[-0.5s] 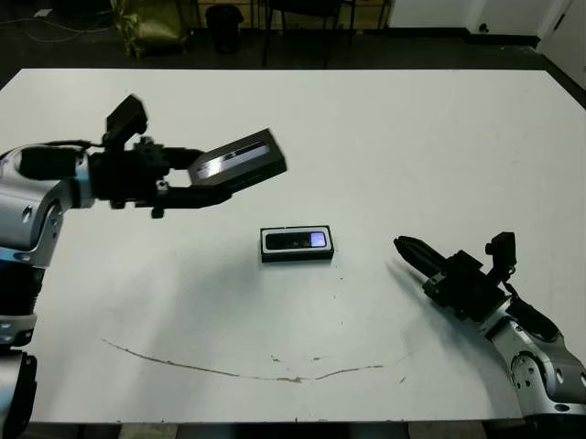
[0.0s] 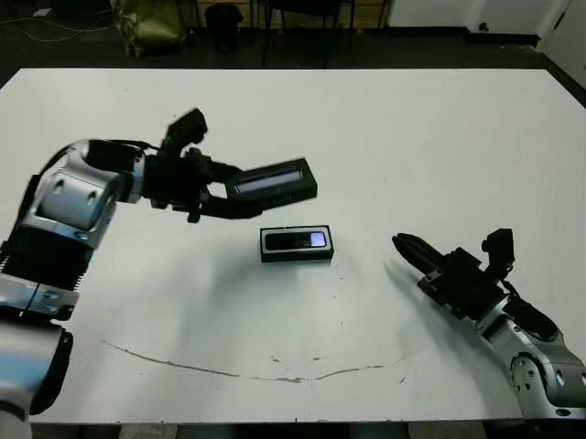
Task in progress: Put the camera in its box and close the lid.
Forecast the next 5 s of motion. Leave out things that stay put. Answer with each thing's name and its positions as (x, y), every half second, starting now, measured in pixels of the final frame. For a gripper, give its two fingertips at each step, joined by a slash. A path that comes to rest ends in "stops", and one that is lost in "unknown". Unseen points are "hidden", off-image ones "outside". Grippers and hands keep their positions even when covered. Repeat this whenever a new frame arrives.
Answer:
black box lid: (272, 185) (278, 200) (284, 216) (289, 231) (293, 234) (297, 236) (299, 238) stops
left gripper: (251, 176)/(264, 211) (259, 191)/(270, 227) (266, 206)/(276, 242) (274, 221)/(282, 257) (276, 221)/(283, 258) (280, 222)/(285, 258) (283, 224)/(288, 260) (286, 226)/(289, 266) (291, 225)/(291, 279) (252, 204)/(267, 259) (193, 185)/(225, 224)

